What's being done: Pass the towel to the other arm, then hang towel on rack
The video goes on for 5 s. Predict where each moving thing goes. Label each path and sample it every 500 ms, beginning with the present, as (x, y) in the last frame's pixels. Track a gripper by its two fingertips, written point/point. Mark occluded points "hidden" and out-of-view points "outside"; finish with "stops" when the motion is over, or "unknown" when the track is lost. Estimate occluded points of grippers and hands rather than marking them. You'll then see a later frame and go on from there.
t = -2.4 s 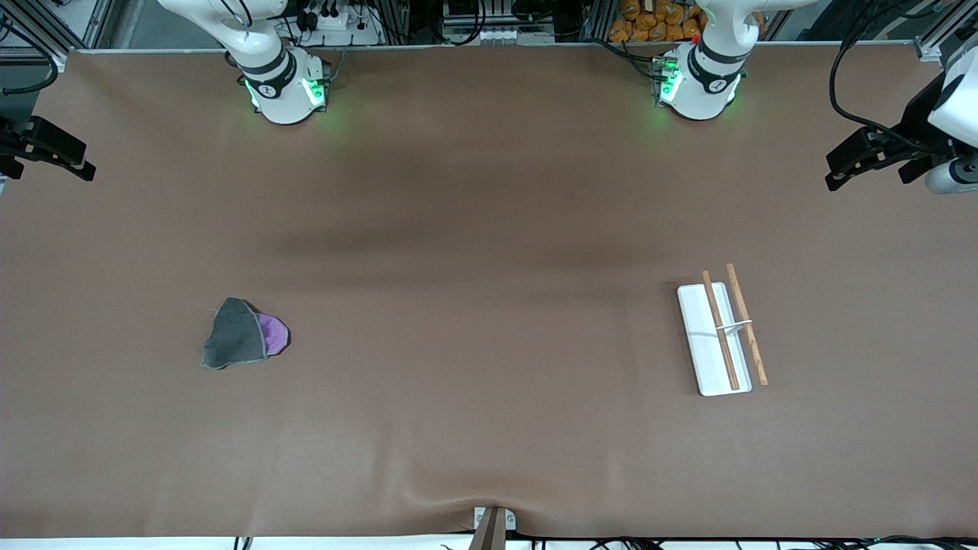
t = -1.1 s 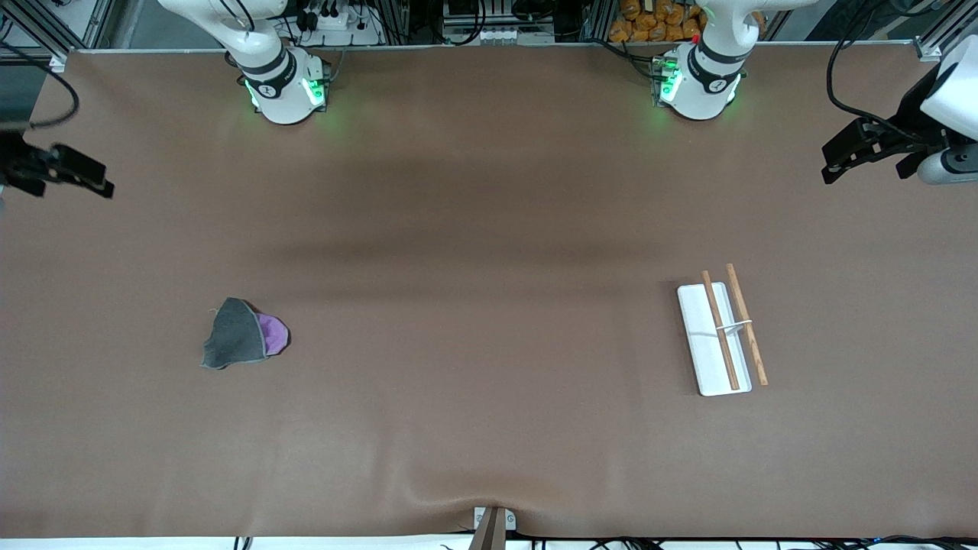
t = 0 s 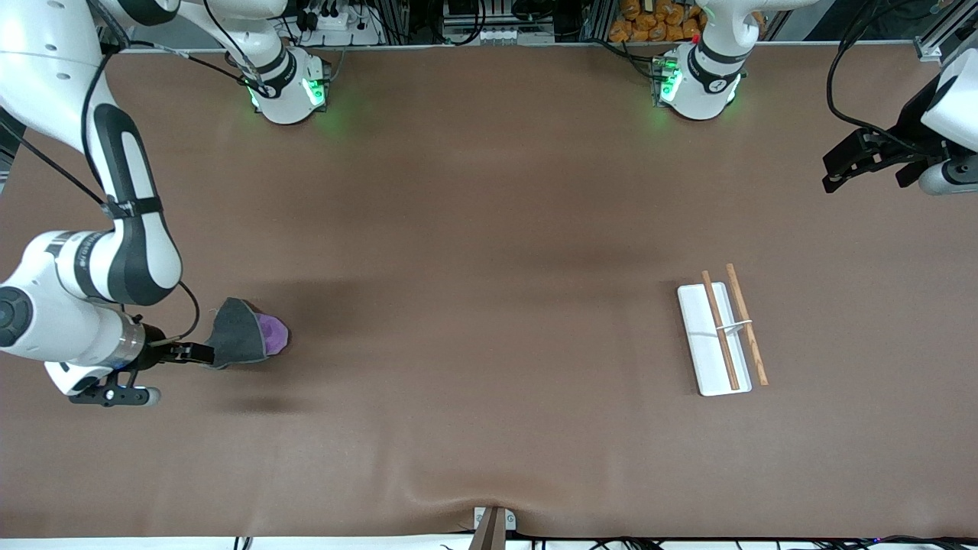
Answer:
grey and purple towel: (244, 335) (244, 335) (244, 335) (250, 334) (259, 333) (298, 326) (387, 295) (488, 256) (548, 226) (559, 223) (559, 223)
robot's left gripper: (828, 188)/(895, 182) (827, 189)/(894, 183) (827, 189)/(894, 184) (826, 191)/(893, 185) (824, 197)/(890, 191) (816, 196)/(882, 192) (801, 200)/(866, 198) (722, 235)/(773, 236) (666, 259)/(704, 255) (626, 259)/(656, 247) (596, 254)/(620, 237)
robot's right gripper: (162, 358)/(206, 359) (161, 358)/(204, 361) (183, 337)/(222, 340) (214, 332)/(225, 333) (232, 334)/(233, 334) (276, 319)/(277, 319) (372, 291)/(374, 292) (487, 243)/(489, 243) (556, 206)/(558, 205) (565, 208)/(567, 208) (565, 209)/(567, 209)

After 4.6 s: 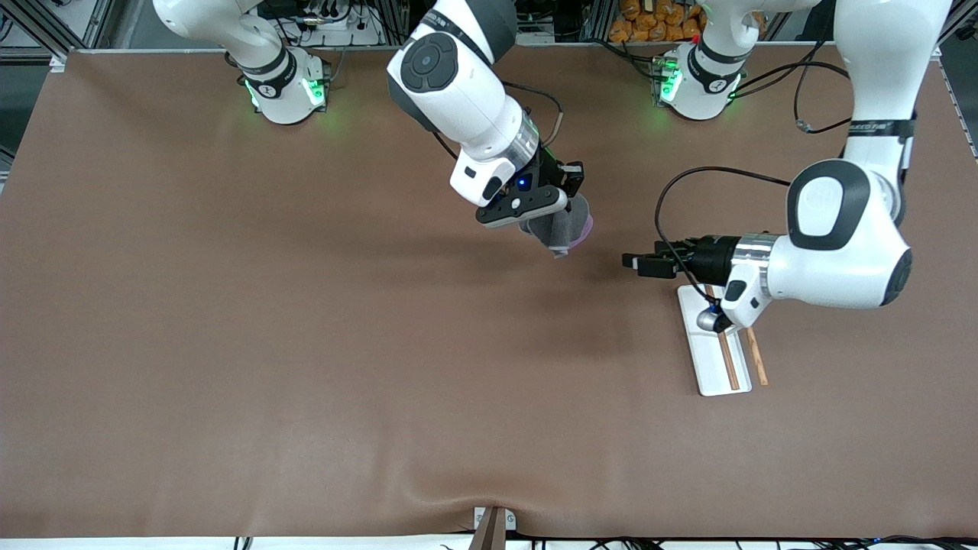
grey and purple towel: (559, 223) (559, 223) (559, 225) (558, 225) (557, 225) (556, 225) (556, 225) (558, 225) (597, 252) (636, 279) (675, 307)
robot's left gripper: (623, 259)/(652, 246) (592, 253)/(616, 236) (575, 241)/(596, 229) (575, 236)/(589, 227) (574, 234)/(586, 227) (567, 232)/(578, 225) (569, 232)/(574, 228) (574, 233)/(574, 232) (613, 244)/(613, 244) (660, 259)/(661, 260) (685, 285)/(686, 286)
robot's right gripper: (565, 208)/(567, 208) (565, 209)/(567, 209) (565, 210)/(567, 209) (565, 210)/(567, 210) (565, 210)/(567, 210) (566, 211)/(568, 210) (566, 211)/(568, 211) (566, 211)/(568, 211) (553, 220)/(569, 216) (461, 262)/(513, 256) (320, 287)/(375, 283)

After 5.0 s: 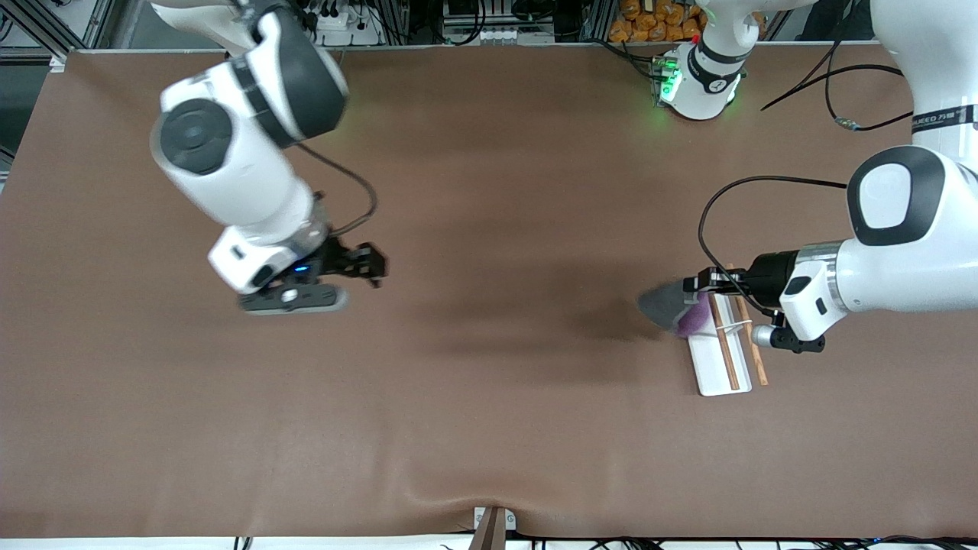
grey and purple towel: (675, 307) (688, 327) (721, 328) (736, 329) (734, 330) (732, 332) stops
robot's left gripper: (685, 286)/(686, 286) (710, 302)/(711, 302) (776, 312)/(777, 312) (811, 306)/(811, 307) (823, 305)/(824, 306) (822, 303)/(837, 307) (850, 297)/(888, 307) (859, 271)/(913, 276) (859, 261)/(925, 255) (855, 244)/(926, 238) (845, 226)/(912, 221)
robot's right gripper: (318, 287)/(373, 283) (186, 265)/(242, 263) (69, 233)/(130, 226) (58, 208)/(117, 211) (52, 193)/(112, 199) (47, 187)/(107, 193) (41, 184)/(101, 191) stops

